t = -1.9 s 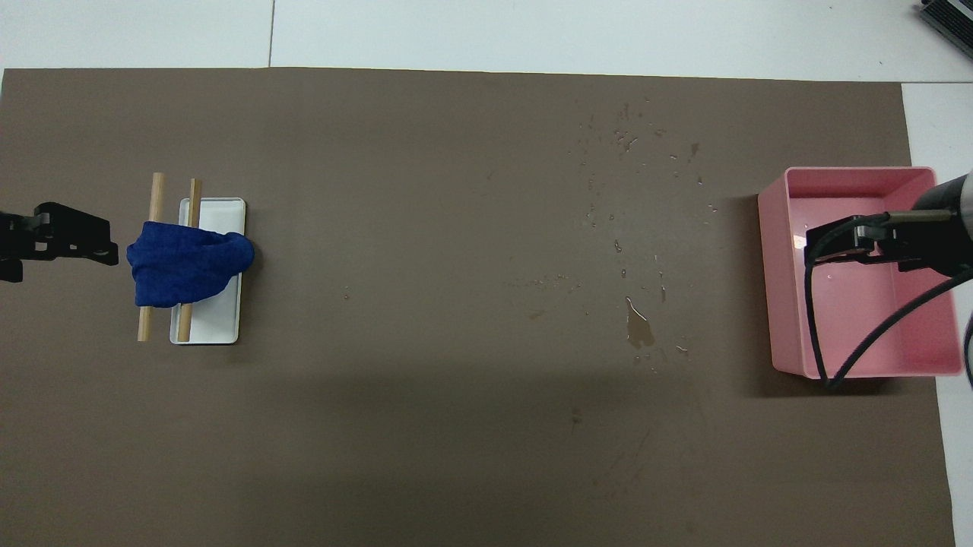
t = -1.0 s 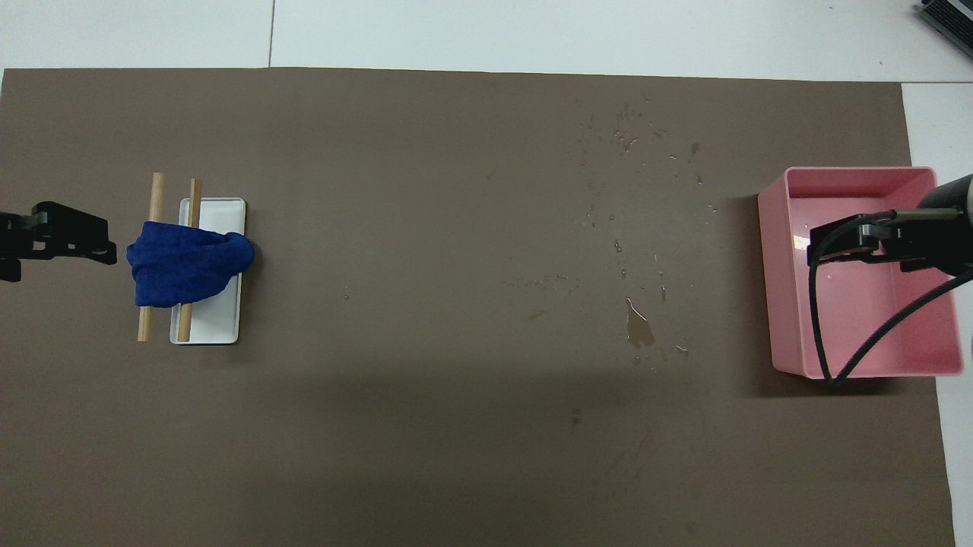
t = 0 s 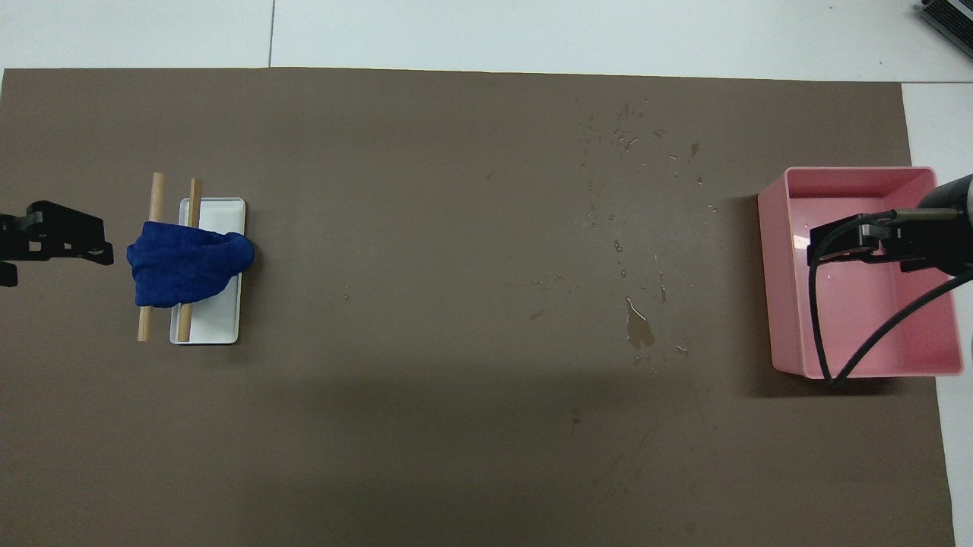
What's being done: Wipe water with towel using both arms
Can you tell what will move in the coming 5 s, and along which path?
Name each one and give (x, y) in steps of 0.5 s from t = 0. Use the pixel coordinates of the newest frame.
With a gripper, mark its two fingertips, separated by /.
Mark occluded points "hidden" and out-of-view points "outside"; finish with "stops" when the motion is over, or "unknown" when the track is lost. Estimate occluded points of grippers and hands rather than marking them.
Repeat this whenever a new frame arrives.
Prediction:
blue towel: (185, 263) (185, 263) (185, 263) (185, 263) (185, 263) (182, 267) (178, 271) (244, 256) (374, 249) (466, 250) (531, 250)
robot's left gripper: (101, 253)/(11, 274) (107, 252)/(29, 279) (157, 226)/(93, 250) (176, 232)/(113, 248) (179, 246)/(128, 259) (151, 251)/(135, 255) (156, 256)/(144, 259) (222, 239)/(212, 247) (359, 237)/(353, 248) (447, 229)/(445, 241) (513, 241)/(517, 253)
robot's right gripper: (901, 261)/(813, 256) (901, 261)/(813, 256) (900, 262)/(812, 257) (900, 262)/(812, 257) (900, 262)/(812, 257) (900, 262)/(812, 257) (899, 262)/(812, 257) (899, 262)/(812, 257) (893, 261)/(806, 254) (791, 265)/(714, 230) (669, 269)/(620, 207)

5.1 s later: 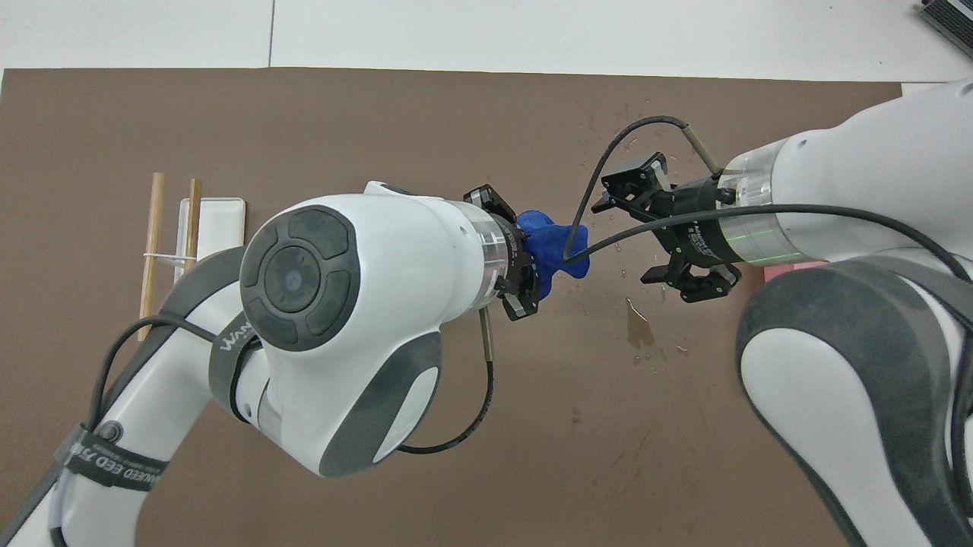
blue towel: (549, 249) (563, 241) (568, 241) (566, 242) (563, 243) (588, 227) (613, 214) (626, 234) (630, 265) (643, 322) (661, 378)
robot's left gripper: (525, 238)/(530, 251) (542, 217)/(550, 229) (544, 214)/(552, 226) (538, 198)/(557, 230) (522, 176)/(568, 252) (496, 174)/(542, 250) (394, 183)/(419, 267) (231, 168)/(217, 252) (144, 249)/(88, 304) (124, 287)/(42, 309) (76, 324)/outside
robot's right gripper: (645, 273)/(600, 209) (618, 282)/(578, 217) (588, 261)/(572, 228) (581, 247)/(578, 243) (581, 249)/(579, 244) (615, 220)/(612, 216) (640, 197)/(637, 194) (645, 229)/(642, 227) (657, 288)/(653, 287) (674, 353)/(670, 353) (688, 412)/(684, 411)

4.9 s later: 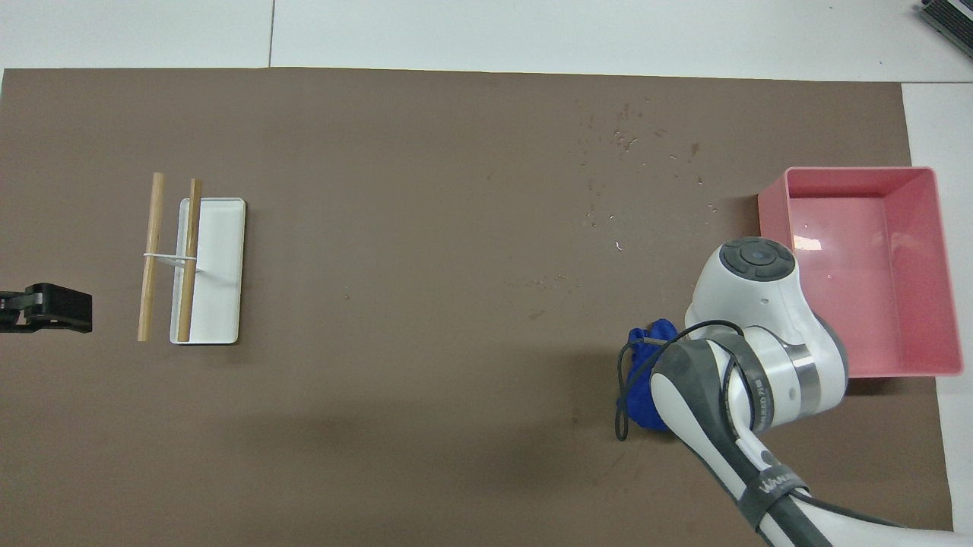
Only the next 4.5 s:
blue towel: (657, 377) (688, 383) (767, 336) (864, 280) (851, 282) (829, 296) stops
robot's left gripper: (79, 321)/outside (52, 318)/outside (50, 283)/outside (72, 274)/outside (108, 271)/(21, 282) (112, 273)/(25, 287) (110, 273)/(22, 287) (126, 252)/(46, 274) (133, 245)/(54, 265) (145, 254)/(65, 272)
robot's right gripper: (686, 407)/(682, 406) (712, 400)/(708, 399) (812, 328)/(807, 326) (915, 267)/(910, 266) (889, 269)/(885, 269) (888, 277)/(854, 273) (924, 256)/(849, 245) (914, 246)/(831, 226) (932, 256)/(843, 234) (923, 266)/(834, 246)

